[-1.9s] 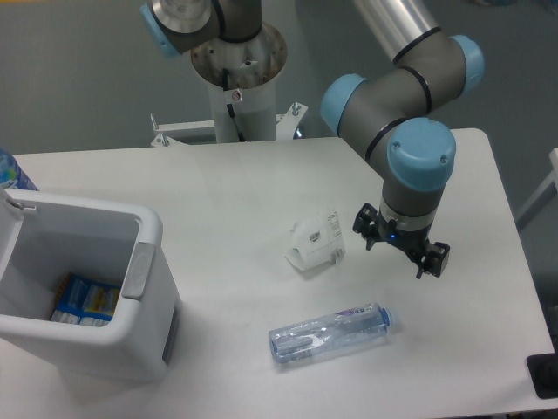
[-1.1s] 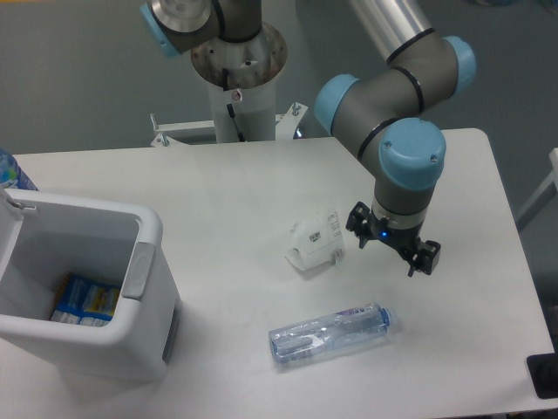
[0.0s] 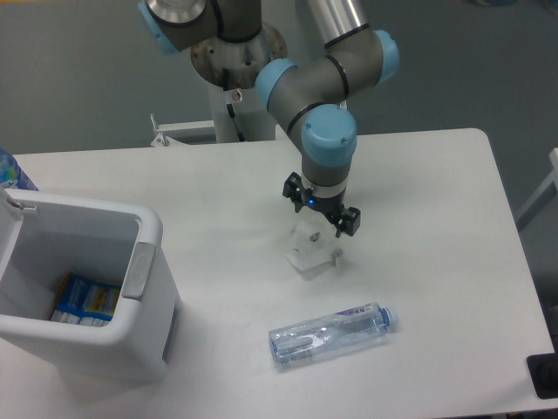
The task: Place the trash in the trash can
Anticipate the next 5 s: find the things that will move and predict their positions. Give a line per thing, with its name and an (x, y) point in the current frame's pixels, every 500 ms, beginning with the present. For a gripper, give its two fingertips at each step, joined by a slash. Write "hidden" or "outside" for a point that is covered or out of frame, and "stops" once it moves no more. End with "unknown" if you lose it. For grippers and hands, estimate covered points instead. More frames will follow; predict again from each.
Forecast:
crumpled white wrapper: (316, 242) (323, 251) (329, 260) (332, 271) (322, 288) (311, 296) (262, 286) (151, 280) (71, 271) (94, 302) (101, 312)
gripper: (339, 232)/(301, 209) (335, 243)/(298, 221) (326, 241)/(326, 241) (336, 248)/(336, 248) (339, 268)/(339, 268) (330, 275)/(330, 275) (288, 253)/(288, 253) (166, 243)/(166, 243) (98, 232)/(58, 212) (128, 238)/(53, 202) (265, 291)/(193, 270)

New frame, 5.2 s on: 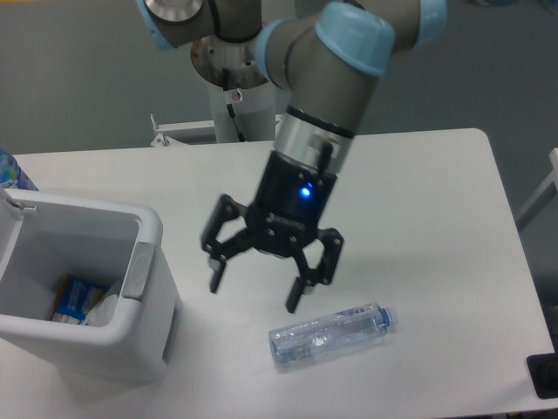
gripper: (287, 307)/(217, 289) (323, 345)/(256, 334) (341, 358)/(278, 339) (326, 360)/(274, 335) (306, 361)/(266, 328) (301, 364)/(265, 329) (301, 363)/(268, 329) (297, 369)/(270, 341) (291, 362)/(275, 347) (303, 361)/(287, 349) (305, 380)/(284, 369)

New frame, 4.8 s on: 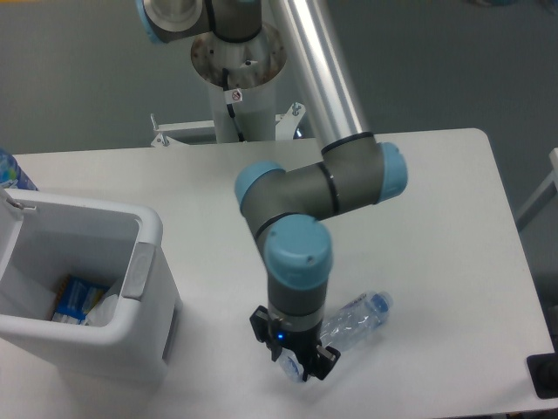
clear plastic bottle: (333, 337) (323, 351) (327, 342) (256, 294) (186, 247) (85, 212) (56, 232) (49, 251) (74, 282) (91, 308) (91, 308)
gripper: (301, 371)/(283, 359) (307, 381)/(285, 368) (321, 379)/(294, 366) (279, 342)/(249, 325) (209, 261)/(177, 236) (66, 194)/(37, 158) (1, 218)/outside (9, 244)/outside (46, 288)/(11, 231) (139, 292)/(88, 226) (347, 312)/(285, 266)

